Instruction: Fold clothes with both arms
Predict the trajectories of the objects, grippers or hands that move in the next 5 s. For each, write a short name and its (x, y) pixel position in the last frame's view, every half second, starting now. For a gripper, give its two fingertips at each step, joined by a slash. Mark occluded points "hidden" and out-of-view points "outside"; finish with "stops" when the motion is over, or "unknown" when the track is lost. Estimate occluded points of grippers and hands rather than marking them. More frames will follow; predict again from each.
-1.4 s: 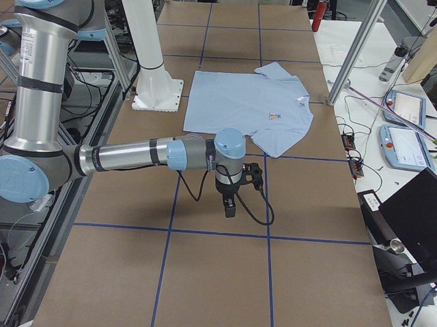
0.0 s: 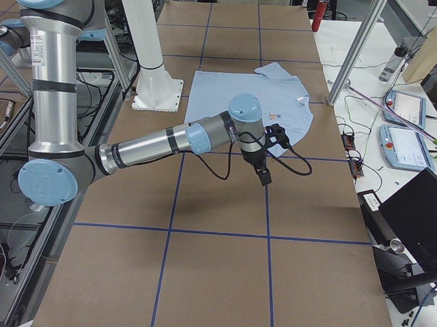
robot's right gripper: (254, 165)/(265, 184) (271, 163)/(282, 182) (286, 141)/(293, 159) (283, 137)/(287, 152) (279, 147)/(281, 158) (276, 151)/(278, 160) (274, 154)/(276, 161) (276, 156)/(276, 156) (281, 140)/(281, 140) (278, 118)/(278, 118) (272, 113)/(272, 113)

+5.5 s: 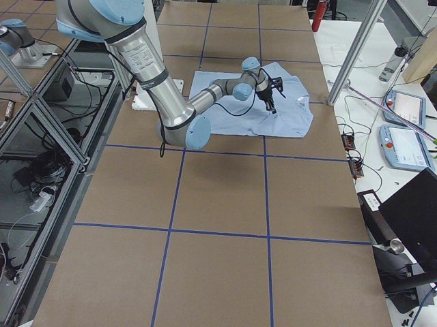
robot's left gripper: outside outside outside (268, 12)/(265, 16) (274, 34)/(274, 36) (275, 54)/(276, 57) (275, 61)/(276, 64) (274, 63)/(275, 66) (275, 64)/(275, 66) (276, 65)/(276, 65) (272, 72)/(272, 72)
robot's right gripper: (275, 113)/(275, 113) (277, 109)/(277, 114) (287, 102)/(290, 114) (299, 110)/(304, 125) (303, 126)/(311, 143) (302, 129)/(310, 146) (302, 131)/(309, 148) stops

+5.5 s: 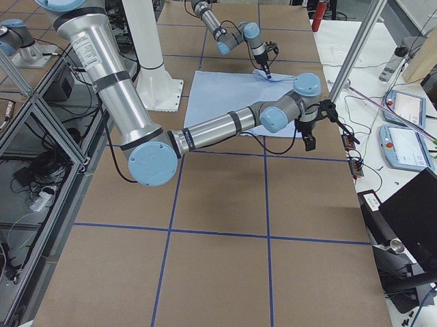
robot's left gripper: (269, 79)/(269, 79) (272, 83)/(272, 83) (273, 85)/(273, 85) (271, 81)/(272, 85) (258, 68)/(258, 74) (232, 66)/(230, 71) (205, 66)/(206, 70) (194, 71)/(195, 73) stops
robot's right gripper: (300, 132)/(308, 149) (300, 132)/(308, 149) (300, 132)/(308, 149) (294, 130)/(301, 147) (264, 116)/(266, 132) (223, 113)/(219, 128) (202, 112)/(196, 126) stops

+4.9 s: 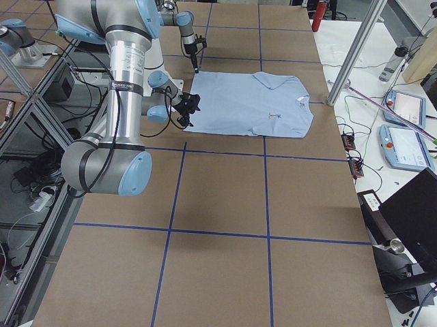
light blue T-shirt: (249, 104) (249, 104) (249, 104) (249, 104) (249, 104) (249, 104) (249, 104) (248, 104) (241, 101) (235, 98) (239, 98)
robot's left gripper: (197, 72)/(197, 75) (197, 72)/(197, 75) (197, 74)/(197, 75) (197, 75)/(197, 75) (198, 74)/(198, 75) (199, 74)/(199, 74) (200, 74)/(200, 74) (200, 74)/(200, 74) (199, 71)/(199, 72) (190, 50)/(190, 50) (200, 36)/(200, 36)
robot's right gripper: (199, 112)/(193, 126) (199, 112)/(193, 126) (199, 112)/(193, 126) (198, 113)/(192, 126) (195, 122)/(188, 133) (192, 123)/(186, 133) (190, 124)/(185, 133) (189, 127)/(186, 132) (187, 125)/(187, 125) (181, 101)/(180, 101) (194, 84)/(194, 85)

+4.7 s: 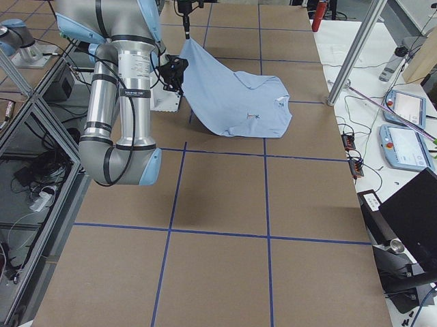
light blue T-shirt: (233, 97) (241, 99) (247, 101) (251, 102) (255, 102) stops
robot's left gripper: (188, 41)/(188, 41) (211, 36)/(211, 36) (244, 39)/(244, 39) (264, 52)/(264, 52) (275, 65)/(275, 65) (279, 69)/(279, 70) (279, 68)/(279, 72) (265, 59)/(263, 66) (244, 63)/(241, 69) (237, 71)/(236, 74) (236, 73)/(236, 73)
robot's right gripper: (182, 94)/(182, 95) (203, 81)/(203, 82) (240, 88)/(240, 88) (265, 105)/(265, 105) (276, 119)/(275, 119) (278, 126)/(278, 126) (279, 125)/(277, 128) (280, 115)/(278, 126) stops

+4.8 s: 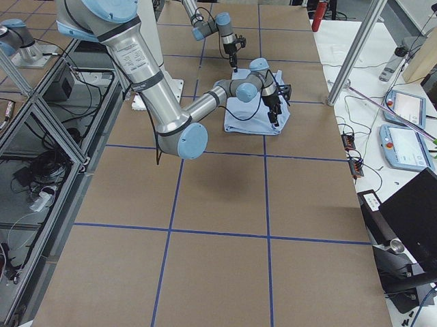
light blue T-shirt: (256, 102) (255, 97) (262, 89) (270, 84) (274, 83) stops
robot's left gripper: (236, 72)/(236, 74) (239, 69)/(239, 70) (263, 58)/(263, 58) (288, 57)/(288, 57) (296, 51)/(295, 55) (290, 45)/(287, 53) (286, 47)/(284, 54) stops
robot's right gripper: (280, 115)/(277, 126) (280, 115)/(277, 126) (280, 115)/(277, 126) (280, 113)/(277, 124) (279, 108)/(275, 119) (279, 95)/(274, 106) (275, 96)/(272, 104) (272, 101)/(269, 107) (271, 103)/(269, 108) (270, 105)/(270, 107) (268, 103)/(268, 103)

